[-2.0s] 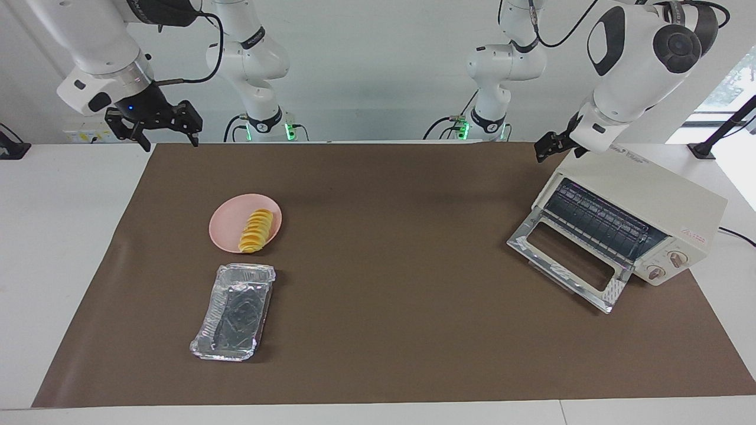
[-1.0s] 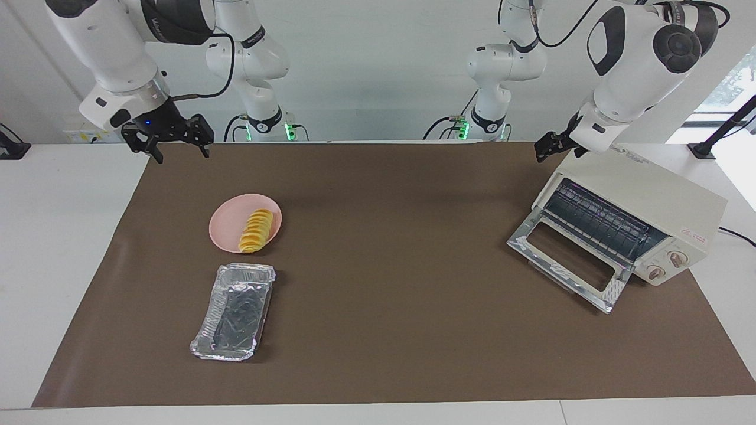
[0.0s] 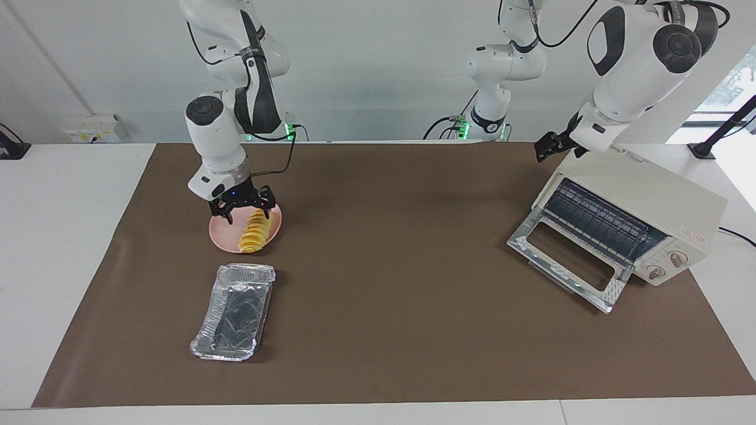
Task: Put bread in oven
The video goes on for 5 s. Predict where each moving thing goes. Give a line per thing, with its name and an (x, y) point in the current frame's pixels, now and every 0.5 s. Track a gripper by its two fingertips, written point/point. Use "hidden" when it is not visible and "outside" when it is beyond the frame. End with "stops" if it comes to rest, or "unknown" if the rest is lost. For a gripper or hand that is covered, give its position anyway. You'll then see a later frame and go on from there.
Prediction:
yellow ridged bread: (255, 230) (255, 230) (255, 231) (253, 231) (241, 232) (234, 261) (235, 294) (239, 310) (240, 318) stops
robot's right gripper: (232, 223)/(266, 218) (235, 240)/(268, 237) (241, 244)/(264, 242) (248, 243)/(255, 242) (231, 239)/(237, 239) (224, 271)/(229, 270) (230, 314)/(236, 313) (235, 327)/(239, 327) (221, 327)/(247, 326) (200, 319)/(239, 317) (182, 326)/(220, 321)

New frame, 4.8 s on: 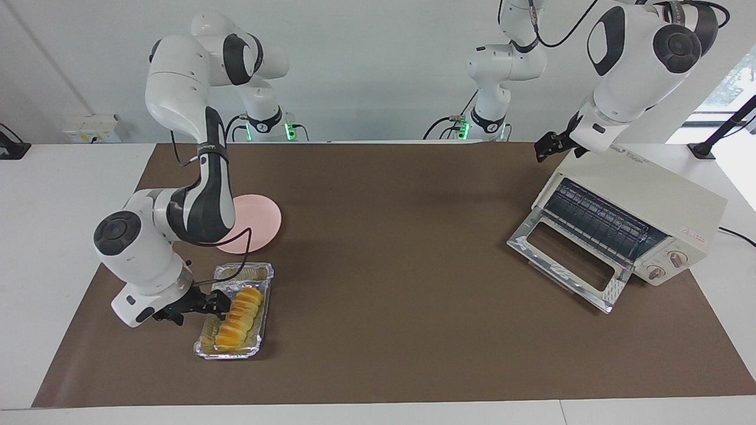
yellow ridged bread: (239, 319) (236, 316) (238, 317) (242, 307) (270, 287) (361, 256) (402, 249) (412, 251) stops
aluminium foil tray: (235, 311) (235, 310) (234, 310) (240, 299) (270, 279) (364, 247) (407, 241) (416, 244) stops
robot's left gripper: (541, 159)/(577, 154) (541, 159)/(577, 154) (541, 159)/(577, 154) (541, 159)/(577, 154) (541, 159)/(577, 154) (541, 159)/(577, 154) (541, 159)/(577, 154) (541, 159)/(577, 154) (540, 161)/(576, 156) (500, 176)/(537, 173) (397, 228)/(431, 226)
robot's right gripper: (181, 322)/(221, 317) (193, 326)/(220, 323) (209, 322)/(210, 322) (212, 315)/(213, 314) (244, 287)/(245, 287) (349, 255)/(350, 255) (388, 254)/(388, 254) (388, 255)/(388, 255) (380, 249)/(397, 248) (327, 253)/(361, 254) (225, 246)/(264, 242)

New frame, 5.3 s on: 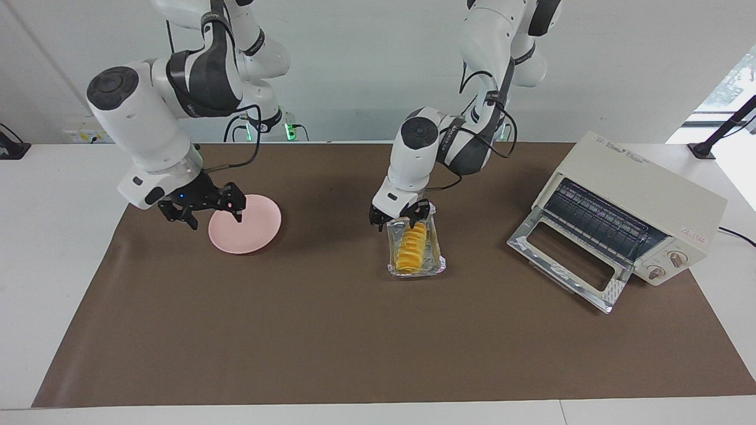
yellow ridged bread: (411, 247) (409, 247) (409, 247) (444, 245) (534, 235) (589, 225) (603, 220) stops
aluminium foil tray: (413, 240) (413, 240) (414, 240) (447, 241) (536, 231) (591, 223) (603, 220) stops
robot's left gripper: (380, 230)/(412, 227) (374, 239)/(389, 238) (382, 239)/(382, 239) (410, 237)/(410, 237) (512, 235)/(513, 235) (583, 237)/(583, 237) (592, 225)/(592, 225) (585, 233)/(597, 215) (602, 239)/(625, 212) (597, 158)/(633, 143) (559, 146)/(597, 138)
robot's right gripper: (196, 225)/(237, 219) (170, 163)/(213, 158) (155, 158)/(199, 152) stops

